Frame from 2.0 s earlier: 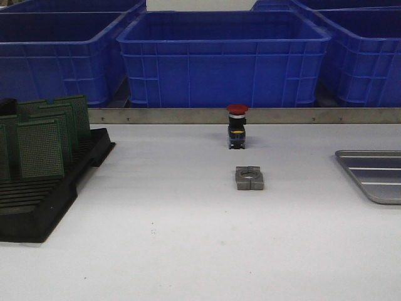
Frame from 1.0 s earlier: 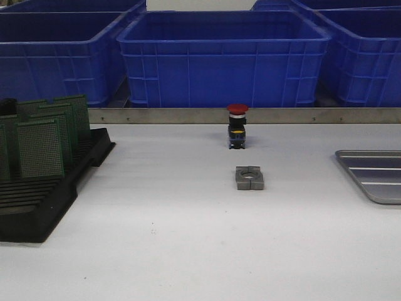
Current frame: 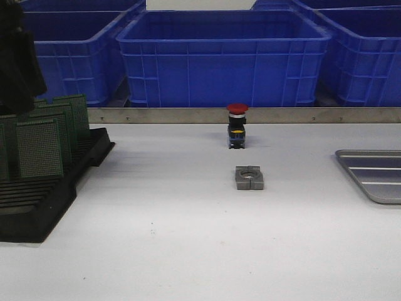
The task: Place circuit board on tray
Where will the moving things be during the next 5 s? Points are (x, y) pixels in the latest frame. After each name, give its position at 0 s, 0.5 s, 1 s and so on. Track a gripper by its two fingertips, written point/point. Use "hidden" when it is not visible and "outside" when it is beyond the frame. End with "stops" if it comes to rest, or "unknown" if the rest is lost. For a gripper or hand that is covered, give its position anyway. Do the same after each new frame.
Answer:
green perforated circuit board: (41, 149) (39, 149) (36, 148) (69, 108) (167, 90) (217, 93) (224, 94) (224, 94) (224, 94) (224, 94) (247, 88)
robot's left gripper: (29, 117)/(18, 135) (36, 151)/(24, 170) (23, 172)/(22, 173) (50, 125)/(50, 126) (176, 121)/(176, 122) (228, 137)/(228, 137) (228, 137)/(228, 137) (228, 137)/(228, 137) (228, 137)/(228, 137) (228, 137)/(228, 137) (232, 128)/(227, 145)
robot's right gripper: outside outside outside outside outside outside outside outside (275, 107)/(292, 92) (205, 137)/(218, 128) (204, 127)/(204, 127)

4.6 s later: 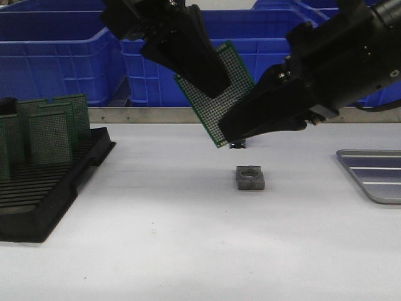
green perforated circuit board: (224, 94) (253, 87) (315, 106) (384, 154) (383, 179) stops
green perforated circuit board: (51, 139) (51, 139) (51, 139) (51, 139) (51, 139) (50, 139) (47, 139) (47, 128) (128, 86) (213, 68) (242, 78)
robot's left gripper: (228, 137)/(228, 137) (230, 118)/(225, 140) (177, 71)/(174, 88) (176, 71)/(173, 89) (134, 73)/(126, 93) (57, 105)/(46, 127) (49, 141)/(39, 157) (43, 146)/(43, 147) (119, 96)/(119, 96) (229, 95)/(229, 95) (243, 98)/(243, 99)
robot's right gripper: (207, 132)/(213, 129) (204, 127)/(205, 127) (313, 121)/(314, 121) (362, 169)/(374, 175) (364, 171)/(399, 180) (363, 171)/(398, 180) (361, 171)/(396, 180) (357, 167)/(390, 177) (327, 76)/(350, 70) (248, 85)/(264, 67) (235, 95)/(238, 93)

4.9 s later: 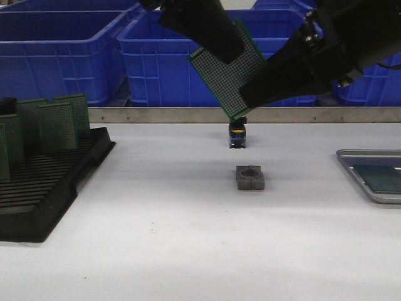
green perforated circuit board: (231, 71) (287, 107) (344, 143) (400, 179) stops
robot's left gripper: (243, 98)/(243, 98) (243, 90)/(241, 106) (195, 78)/(193, 96) (195, 78)/(193, 96) (169, 72)/(172, 79) (94, 19)/(94, 19) outside outside outside stops
robot's right gripper: (231, 100)/(240, 92) (234, 95)/(234, 95) (324, 118)/(325, 118) outside outside (384, 44)/(384, 44) outside outside stops

